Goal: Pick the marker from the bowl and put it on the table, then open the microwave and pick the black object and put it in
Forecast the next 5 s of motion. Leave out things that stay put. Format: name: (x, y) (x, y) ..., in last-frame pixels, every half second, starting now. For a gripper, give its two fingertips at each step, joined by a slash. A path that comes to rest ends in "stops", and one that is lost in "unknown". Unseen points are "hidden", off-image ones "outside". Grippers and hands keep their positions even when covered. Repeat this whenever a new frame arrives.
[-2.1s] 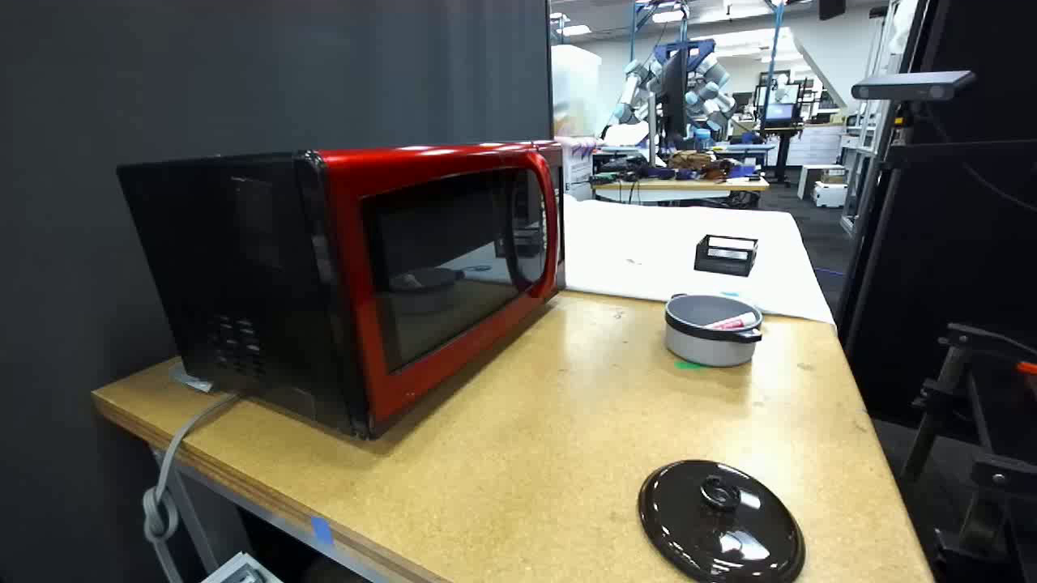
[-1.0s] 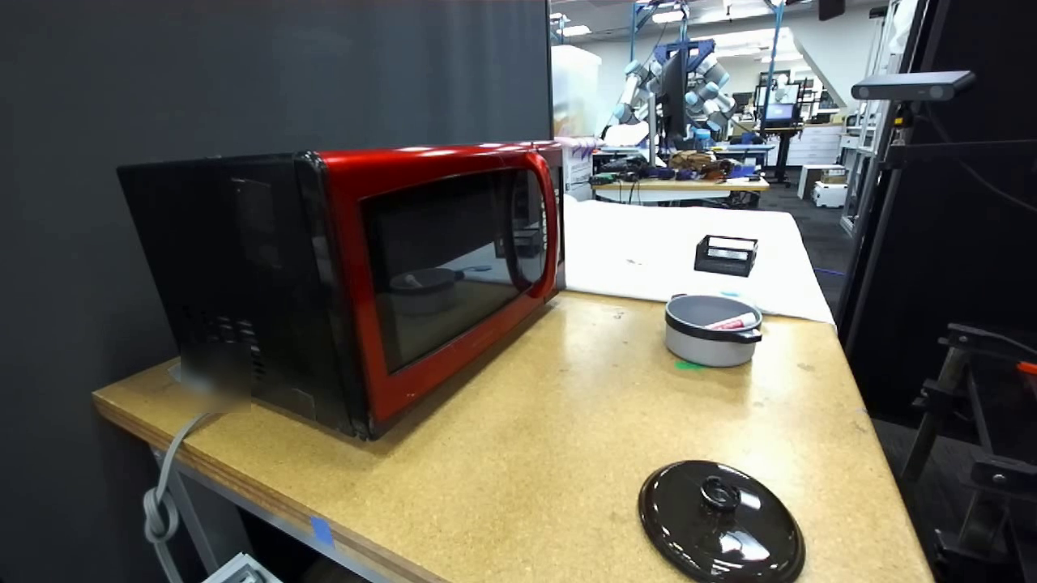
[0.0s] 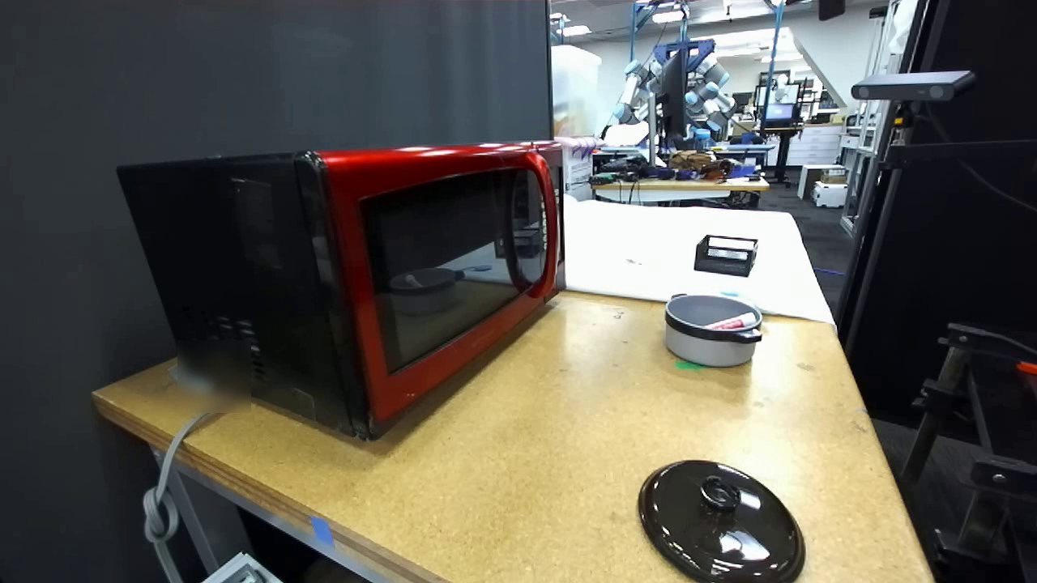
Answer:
gripper: (829, 17)/(801, 3) (793, 84)/(772, 77) (758, 151)/(760, 153) (722, 226)/(735, 241) (713, 271)/(731, 293) (719, 295)/(734, 313) (737, 307)/(753, 327) (737, 307)/(753, 329) (694, 244)/(703, 263) (683, 223)/(690, 241) (709, 250)/(718, 270)

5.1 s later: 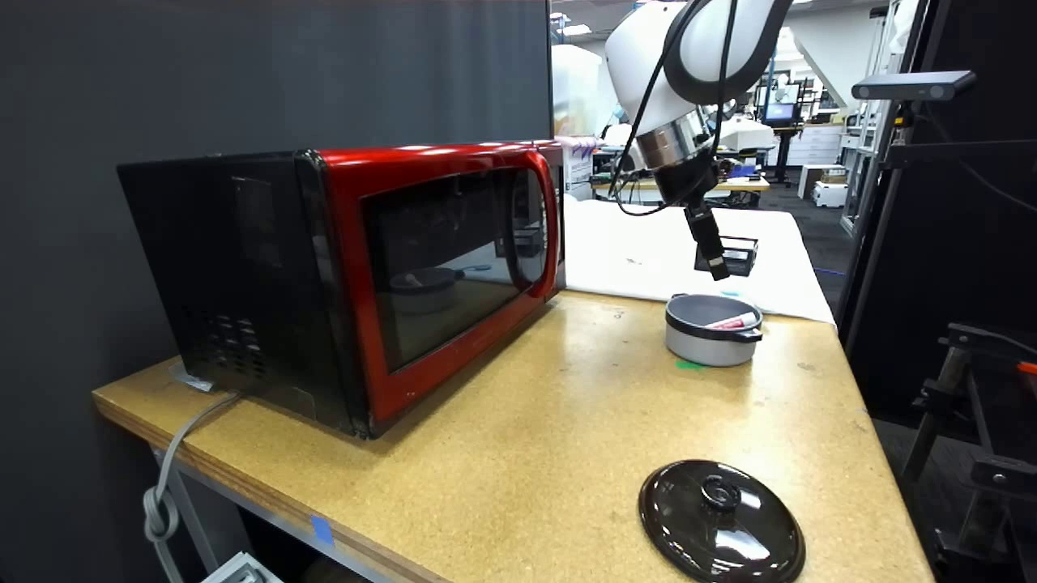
red and white marker: (723, 325) (723, 325) (723, 325) (725, 322) (718, 265) (710, 209) (703, 165) (697, 202) (687, 246) (691, 273) (683, 287)
gripper: (712, 258)/(722, 278) (721, 282)/(734, 304) (733, 303)/(747, 326) (733, 315)/(741, 329) (740, 321)/(743, 327) (740, 219)/(742, 223) (735, 161)/(734, 164) (719, 206)/(715, 209) (705, 251)/(701, 253) (709, 278)/(704, 281) (699, 285)/(689, 290)

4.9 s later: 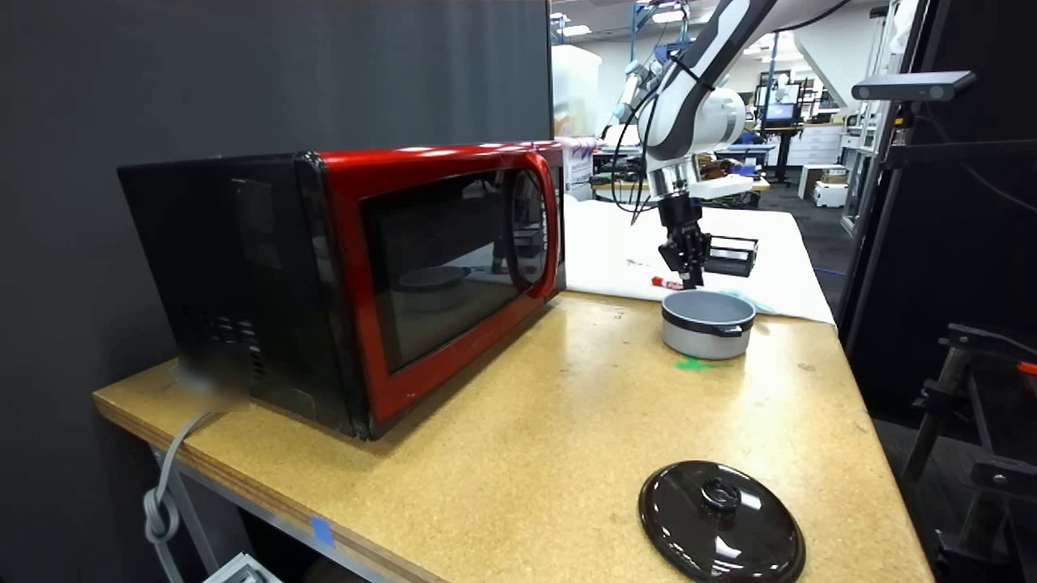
gripper: (699, 288)/(692, 291) (694, 249)/(674, 257) (698, 176)/(670, 182) (712, 143)/(678, 146) (715, 143)/(680, 146) (702, 153)/(655, 152) (663, 157)/(608, 150) (630, 154)/(575, 141) (601, 167)/(545, 157) (586, 162)/(539, 155) (588, 164)/(543, 159)

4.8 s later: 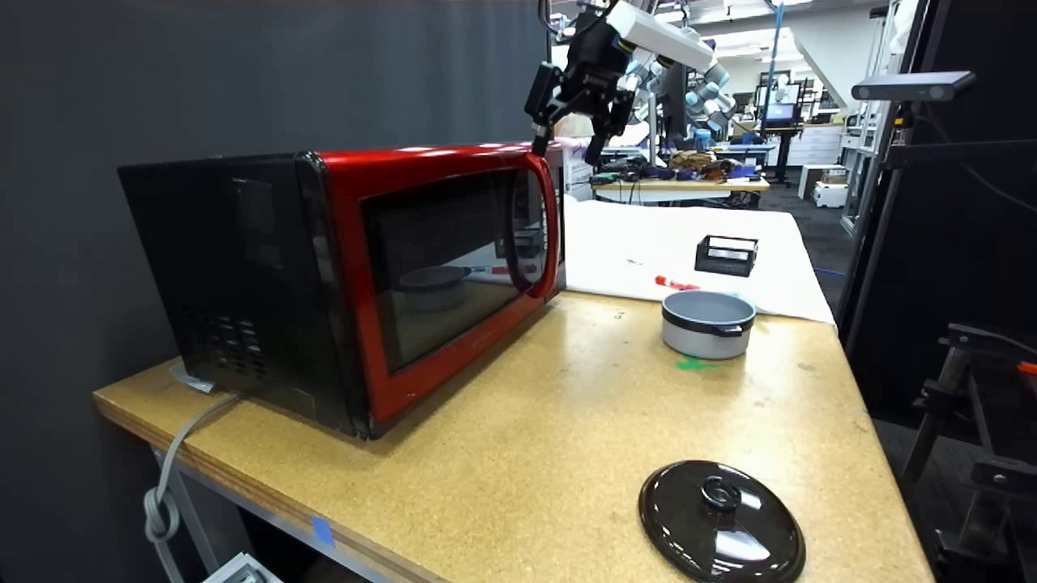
black microwave body: (342, 285) (342, 285) (342, 285) (342, 285) (342, 285) (342, 285) (344, 287) (354, 285) (365, 287) stops
red microwave door: (442, 275) (442, 275) (442, 275) (442, 275) (442, 275) (442, 275) (449, 278) (467, 276) (501, 279) (523, 280) (530, 282)
gripper: (587, 162)/(540, 156) (587, 166)/(548, 165) (569, 181)/(540, 186) (559, 194)/(544, 198) (551, 198)/(544, 200) (552, 198)/(544, 200) (555, 199)/(546, 201) (587, 197)/(578, 200) (621, 196)/(612, 198) (653, 205)/(640, 210) (697, 209)/(673, 223)

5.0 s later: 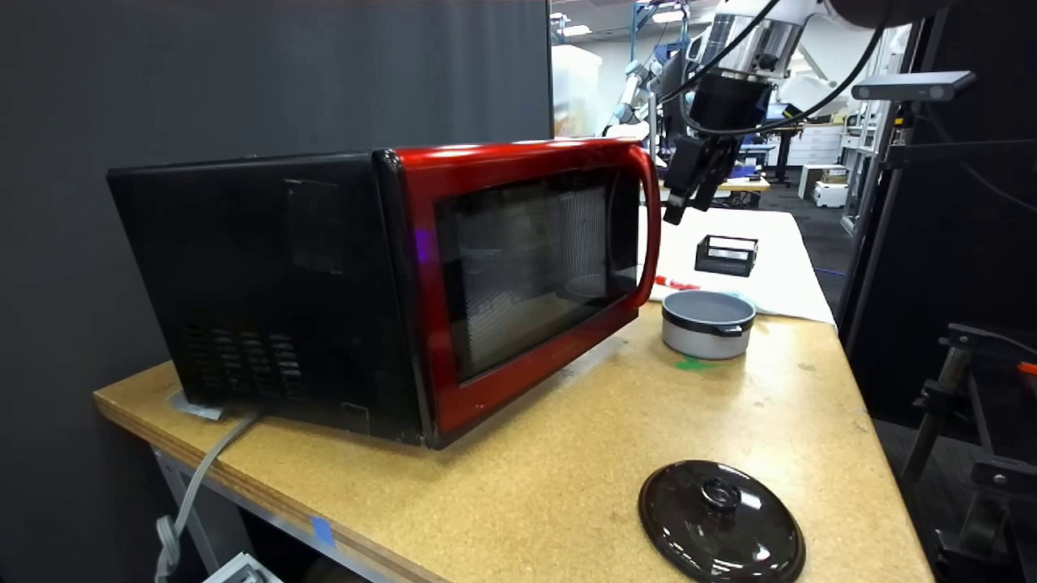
red microwave door: (530, 282) (530, 282) (530, 282) (530, 282) (530, 282) (530, 282) (534, 282) (558, 288) (577, 295) stops
gripper: (697, 209)/(673, 223) (754, 167)/(737, 174) (727, 121)/(701, 125) (652, 92)/(619, 93) (585, 124)/(566, 126) (566, 164)/(566, 164) (605, 171)/(604, 171) (687, 182)/(687, 182) (742, 182)/(741, 182) (746, 181)/(746, 181) (715, 173)/(715, 173)

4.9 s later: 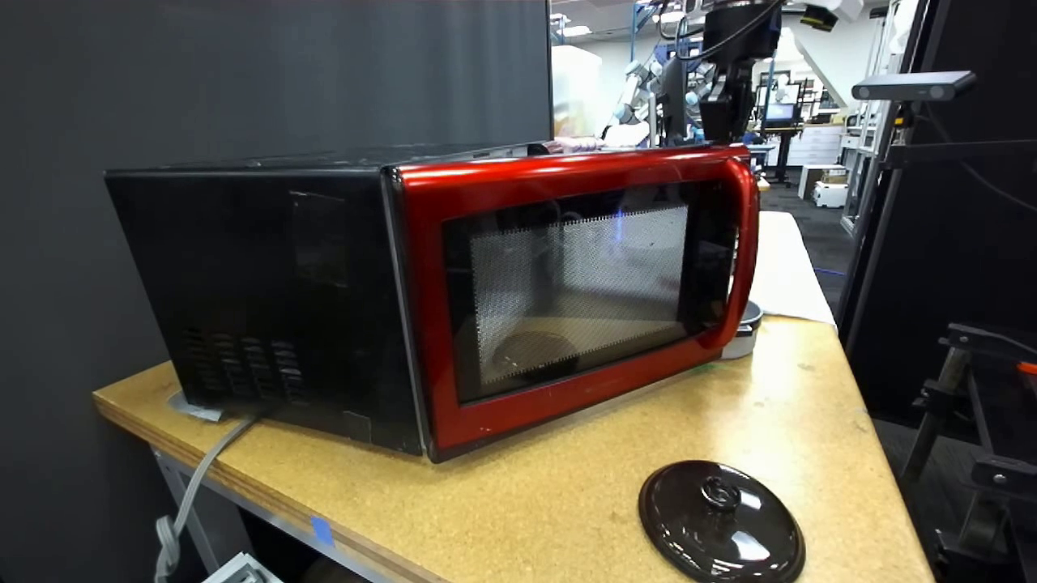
red microwave door: (577, 295) (585, 296) (593, 298) (606, 299) (619, 301) stops
gripper: (719, 174)/(719, 174) (703, 172)/(703, 172) (735, 171)/(735, 172) (786, 187)/(786, 187) (801, 190)/(801, 190) (785, 181)/(785, 181) (738, 125)/(738, 125) (685, 100)/(683, 100) (646, 129)/(621, 130) (646, 138)/(610, 145) (646, 139)/(610, 146)

